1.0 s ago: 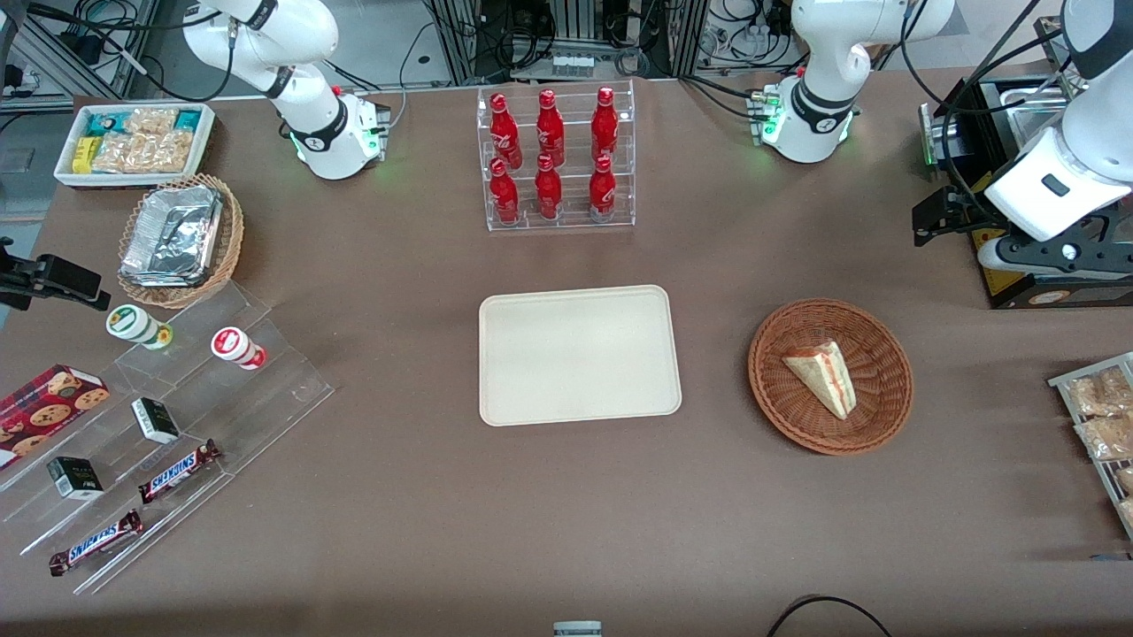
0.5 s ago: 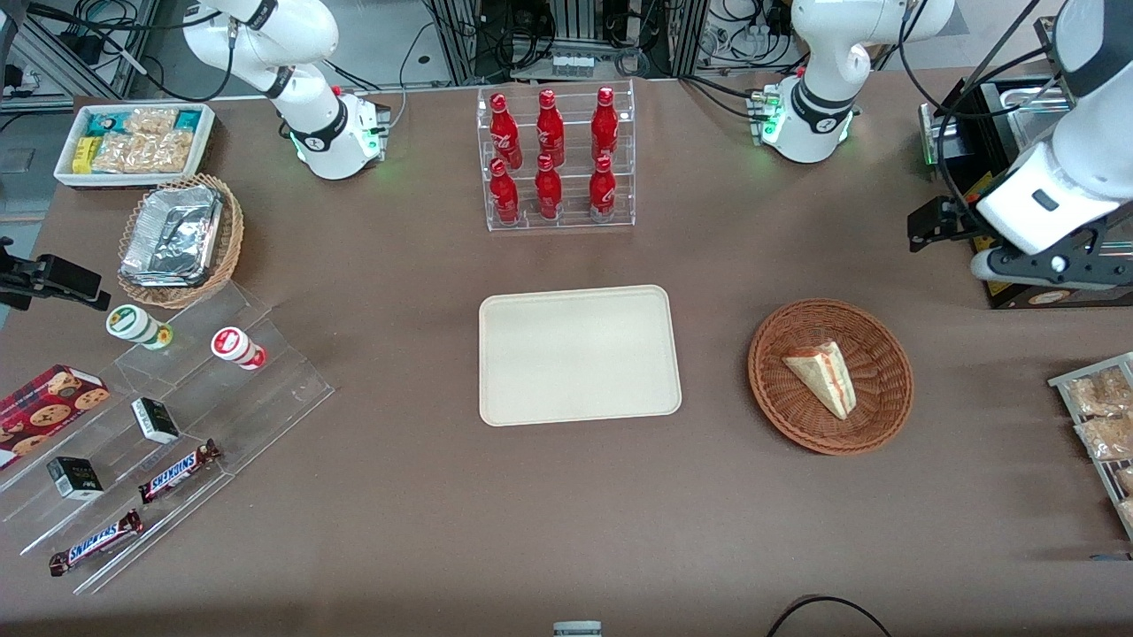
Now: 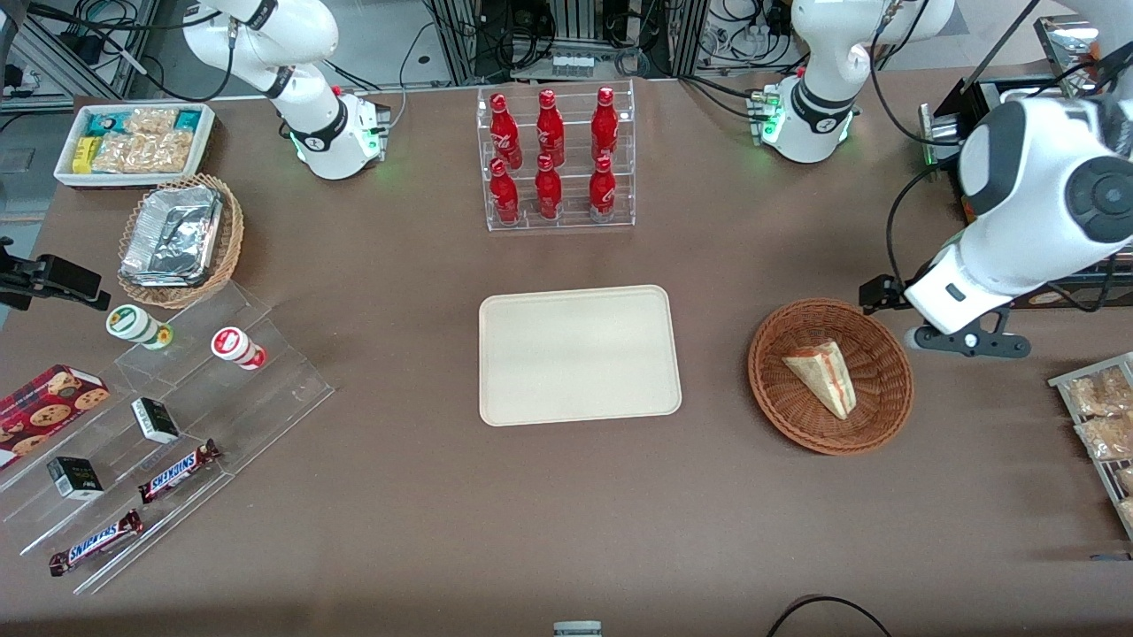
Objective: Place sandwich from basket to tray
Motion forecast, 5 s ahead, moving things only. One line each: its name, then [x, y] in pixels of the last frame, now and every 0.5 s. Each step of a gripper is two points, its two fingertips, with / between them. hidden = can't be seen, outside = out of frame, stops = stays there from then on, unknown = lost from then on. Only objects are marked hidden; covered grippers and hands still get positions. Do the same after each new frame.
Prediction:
triangular sandwich: [823, 377] [823, 377] [823, 377] [823, 377] [823, 377] [823, 377] [826, 376] [822, 372] [741, 368] [659, 363] [610, 359]
gripper: [868, 310]/[930, 316] [841, 332]/[897, 333] [821, 354]/[868, 336] [821, 371]/[855, 340] [816, 379]/[847, 346] [811, 379]/[835, 353] [817, 370]/[826, 359] [829, 363]/[836, 357] [755, 360]/[763, 356] [654, 343]/[663, 341] [593, 342]/[601, 340]

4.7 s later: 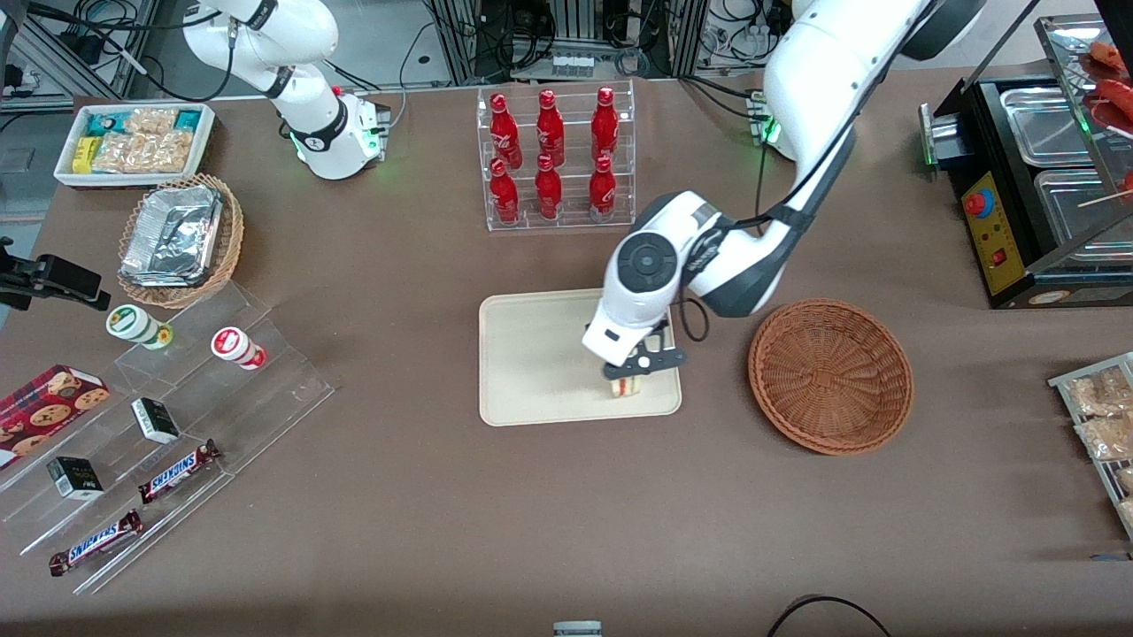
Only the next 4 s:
triangular sandwich: [625, 361] [598, 358] [582, 356] stops
gripper: [620, 340]/[628, 339] [580, 342]/[588, 340] [576, 340]/[583, 338] [566, 343]/[592, 335] [551, 347]/[600, 332] [563, 333]/[617, 317] [647, 355]/[703, 335] [741, 355]/[802, 342] [845, 327]/[911, 322]

